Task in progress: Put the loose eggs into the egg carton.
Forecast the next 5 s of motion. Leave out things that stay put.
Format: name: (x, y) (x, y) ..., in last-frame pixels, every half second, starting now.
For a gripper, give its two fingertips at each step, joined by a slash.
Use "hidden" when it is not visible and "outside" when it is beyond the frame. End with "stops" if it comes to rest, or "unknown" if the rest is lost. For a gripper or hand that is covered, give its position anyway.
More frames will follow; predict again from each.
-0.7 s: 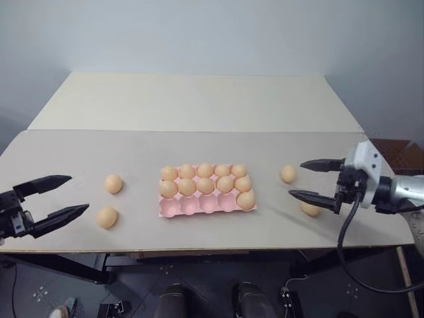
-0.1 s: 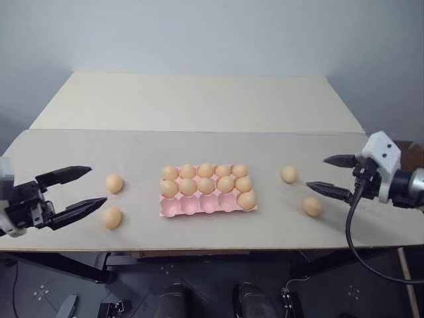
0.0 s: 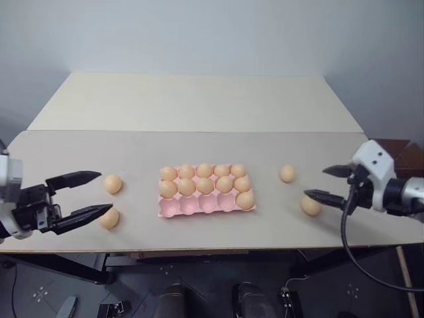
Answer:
light brown egg: (311, 205) (297, 192) (284, 178) (228, 189) (224, 199) (223, 200) (222, 200) (221, 200) (221, 200) hidden (221, 200)
light brown egg: (287, 174) (284, 173) (282, 172) (282, 172) (284, 173) (284, 172) (281, 172) (281, 170) (250, 176) (204, 194) (201, 202)
light brown egg: (113, 184) (110, 185) (107, 187) (106, 186) (108, 185) (107, 185) stops
left gripper: (102, 174)/(113, 205) (107, 175)/(116, 208) (112, 177)/(118, 211) (110, 179)/(116, 213) (98, 181)/(106, 213) (89, 183)/(99, 213) (87, 185)/(97, 214) (89, 184)/(98, 213) (93, 184)/(102, 215) (98, 184)/(105, 216) (91, 186)/(99, 217)
right gripper: (322, 171)/(303, 191) (304, 170)/(288, 187) (286, 169)/(273, 182) (230, 184)/(218, 197) (261, 173)/(246, 191) (289, 161)/(271, 181) (295, 163)/(277, 178) (284, 163)/(267, 173) (253, 172)/(238, 181) (213, 177)/(197, 193) (251, 172)/(237, 195)

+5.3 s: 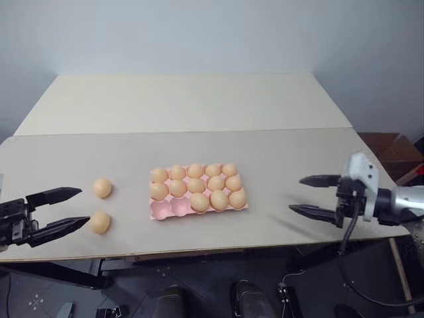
light brown egg: (99, 223) (103, 220) (103, 219) (110, 201) (175, 197) (182, 204) (186, 204) stops
light brown egg: (102, 187) (106, 186) (106, 186) (111, 184) (109, 185) hidden (111, 184) (109, 185) (111, 185) (109, 185) (137, 182)
left gripper: (82, 190)/(91, 217) (67, 210)/(87, 220) (92, 213)/(106, 219) (110, 195)/(123, 206) (172, 189)/(184, 203) (156, 171)/(168, 194) (80, 193)/(100, 218) (70, 190)/(95, 208) (85, 179)/(110, 184) (106, 178)/(123, 181) (144, 174)/(155, 183)
right gripper: (299, 181)/(288, 206) (291, 171)/(283, 200) (290, 172)/(281, 202) (288, 171)/(279, 201) (287, 168)/(276, 198) (291, 168)/(278, 198) (286, 172)/(277, 202) (287, 171)/(278, 200) (288, 169)/(278, 198) stops

